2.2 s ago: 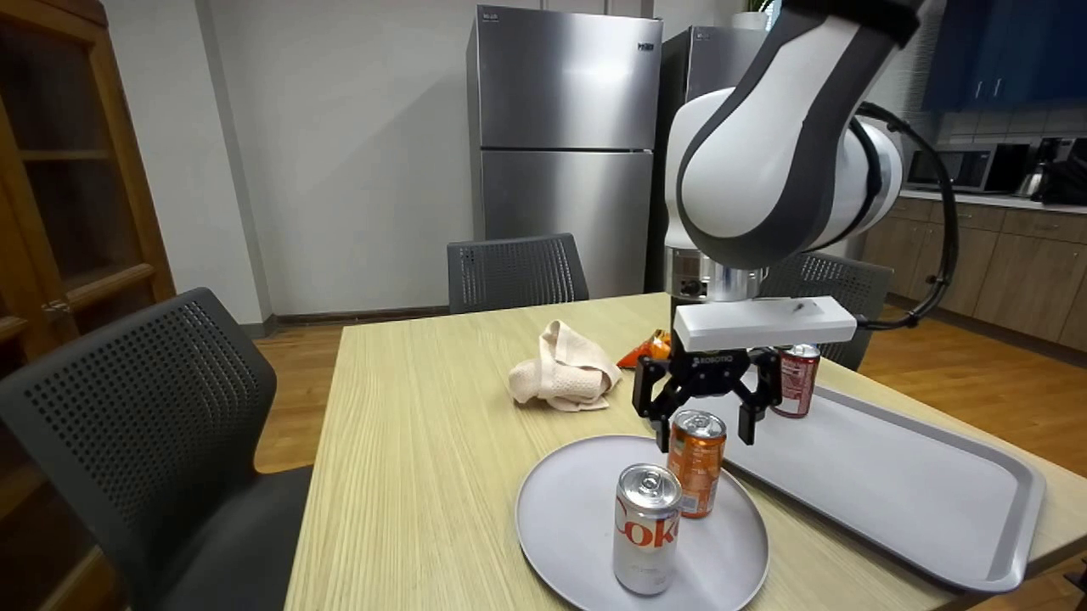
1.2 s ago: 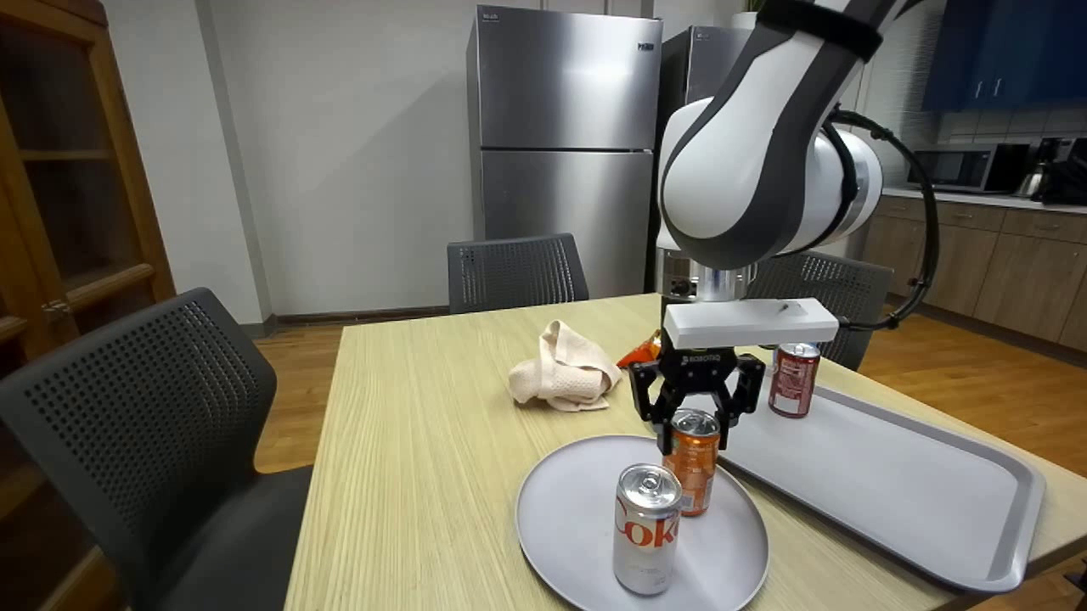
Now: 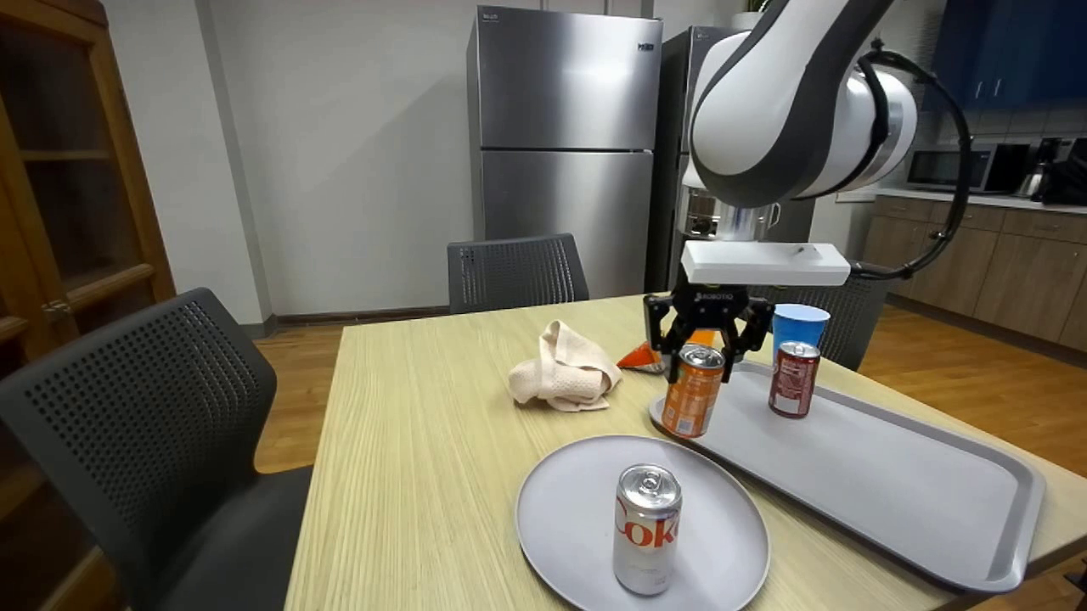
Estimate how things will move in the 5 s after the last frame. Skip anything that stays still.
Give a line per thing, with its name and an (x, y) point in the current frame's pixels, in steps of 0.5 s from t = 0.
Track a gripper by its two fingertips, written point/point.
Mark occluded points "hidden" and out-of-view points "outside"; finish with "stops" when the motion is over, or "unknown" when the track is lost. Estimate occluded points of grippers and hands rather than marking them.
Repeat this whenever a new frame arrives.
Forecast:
orange soda can: (693, 392) (730, 383) (780, 389) (831, 397) (867, 406) (903, 415) (907, 428) (904, 436) stops
gripper: (718, 379)/(672, 381) (756, 371)/(709, 372) (808, 378)/(759, 377) (862, 387)/(811, 385) (909, 396)/(855, 392) (940, 406)/(883, 401) (945, 420)/(887, 414) (953, 407)/(869, 399) (921, 373)/(844, 370) (856, 351)/(783, 350) (786, 346)/(717, 349)

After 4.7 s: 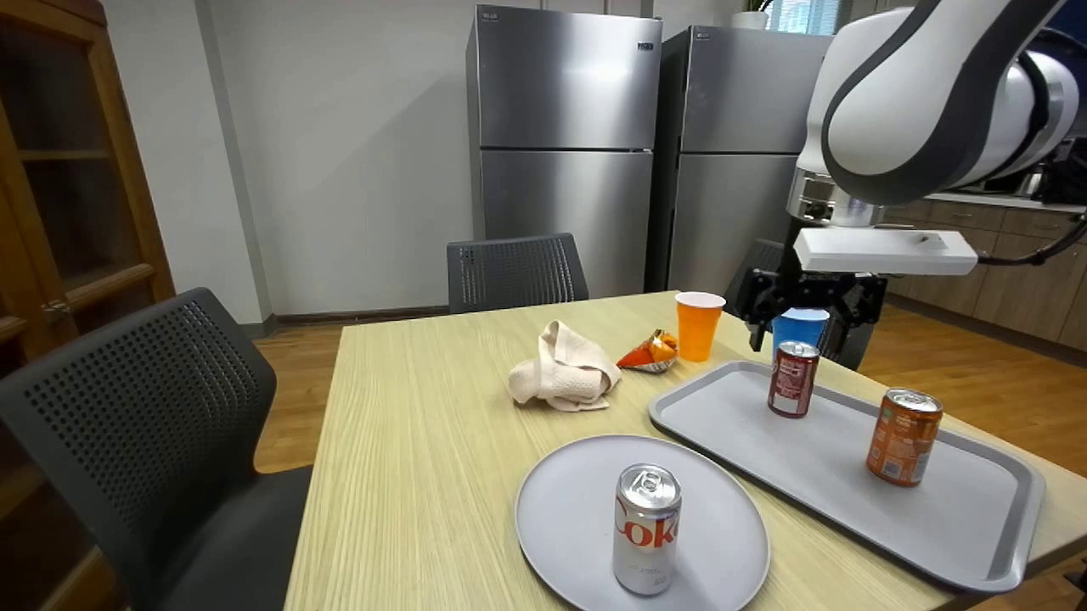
gripper: (831, 349)/(760, 350) (765, 343)/(697, 348) (700, 348)/(633, 355) (650, 373)/(582, 385) (630, 398)/(561, 417) (633, 416)/(566, 440) (635, 429)/(569, 457) (645, 449)/(579, 481) (659, 474)/(592, 512) (676, 489)/(610, 531) (670, 504)/(624, 535)

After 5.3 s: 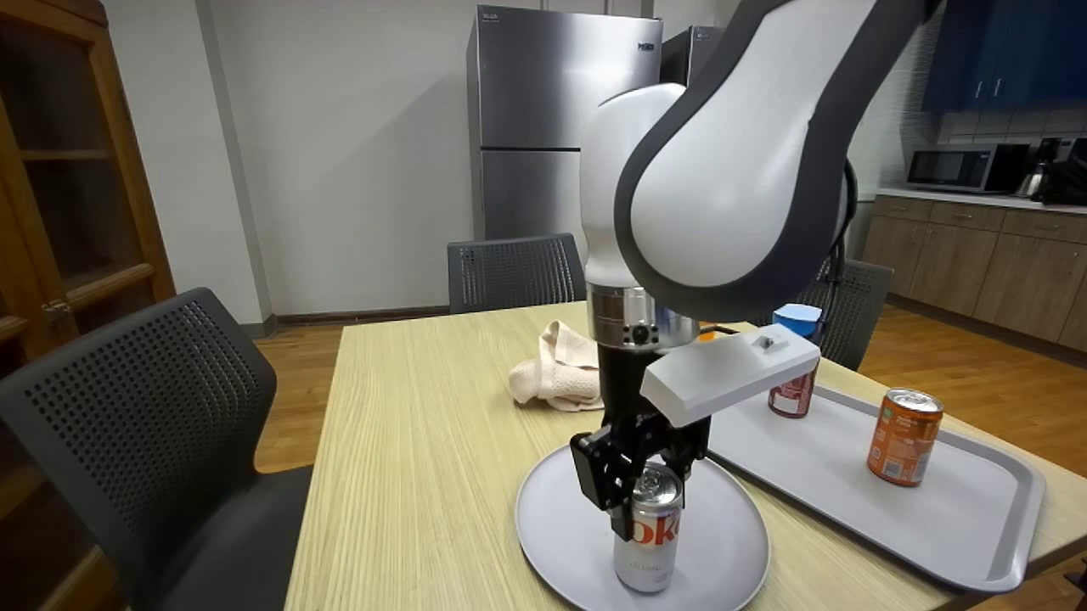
silver Diet Coke can: (647, 528) (642, 482) (663, 446) (685, 411) (712, 390) (741, 380) (757, 385) (767, 398) (769, 408) (765, 415) (764, 416)
gripper: (669, 504)/(625, 533) (664, 462)/(621, 487) (669, 418)/(627, 437) (702, 391)/(661, 404) (735, 376)/(694, 386) (764, 367)/(723, 375) (785, 373)/(744, 381) (791, 388)/(750, 395) (791, 398)/(751, 405) (794, 385)/(740, 395) (783, 363)/(729, 371)

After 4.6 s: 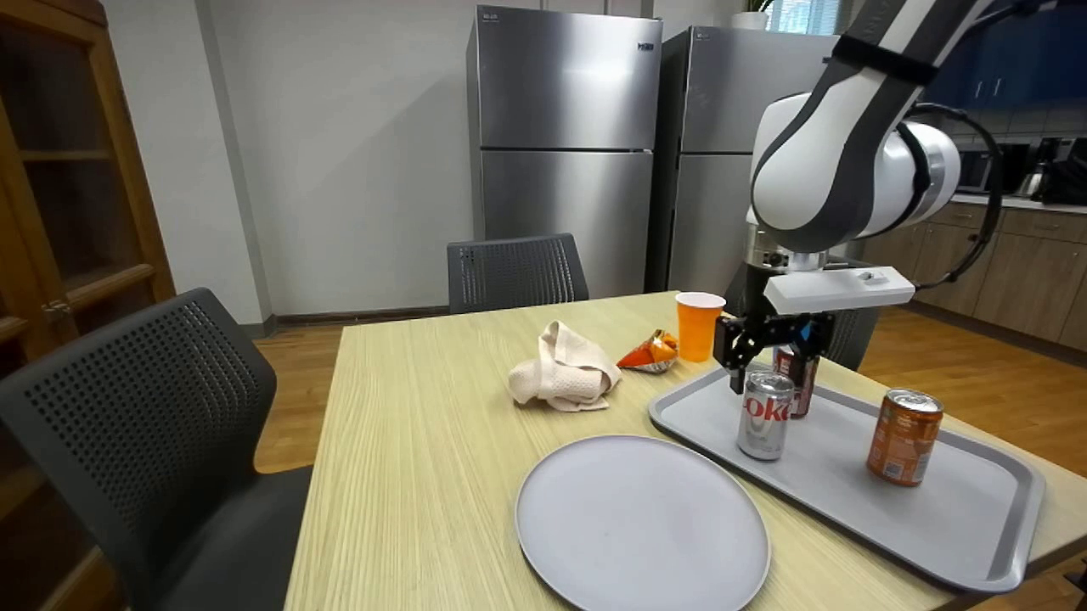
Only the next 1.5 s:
gripper: (792, 383)/(740, 392) (780, 356)/(726, 364) (761, 333)/(705, 342) (743, 323)/(688, 335)

